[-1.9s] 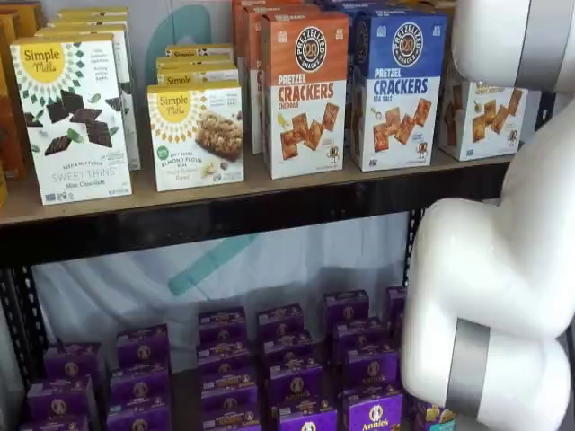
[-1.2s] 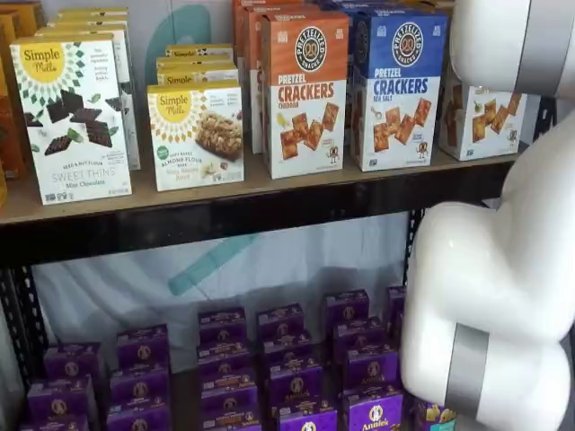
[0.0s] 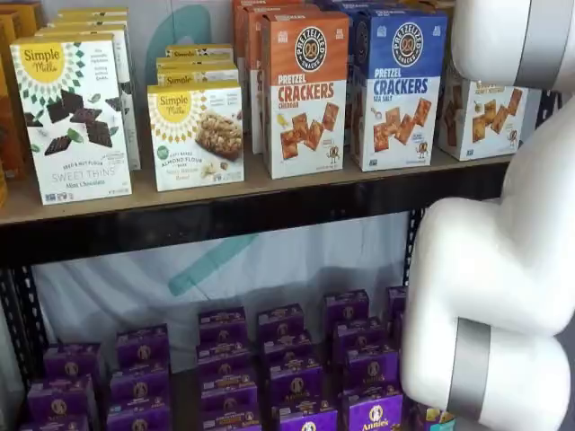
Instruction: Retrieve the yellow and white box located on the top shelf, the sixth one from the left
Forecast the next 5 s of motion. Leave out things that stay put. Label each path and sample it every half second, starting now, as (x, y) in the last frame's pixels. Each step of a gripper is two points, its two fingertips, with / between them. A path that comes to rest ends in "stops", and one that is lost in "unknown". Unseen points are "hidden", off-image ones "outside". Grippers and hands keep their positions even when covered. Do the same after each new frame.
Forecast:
yellow and white pretzel cracker box: (482, 86) (482, 86) (483, 86) (484, 86) (485, 87) (485, 88) (485, 89) (485, 90) (490, 87) (499, 82) (498, 84)
robot gripper: (467, 58)/(529, 56) (467, 58)/(529, 56) (467, 58)/(529, 56) (468, 58)/(529, 56) (469, 58)/(529, 56) (470, 58)/(529, 56) (471, 58)/(529, 56) (472, 58)/(529, 56) (475, 57)/(531, 55) stops

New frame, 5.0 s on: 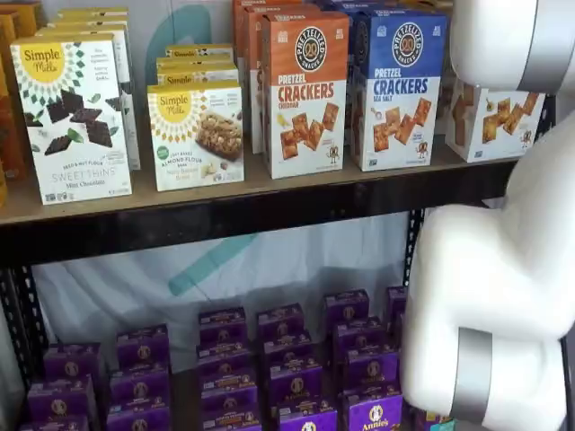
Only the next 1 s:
yellow and white pretzel cracker box: (498, 84) (505, 82) (511, 91)
robot gripper: (479, 58)/(535, 57) (486, 57)/(542, 56) (494, 67)/(550, 65)

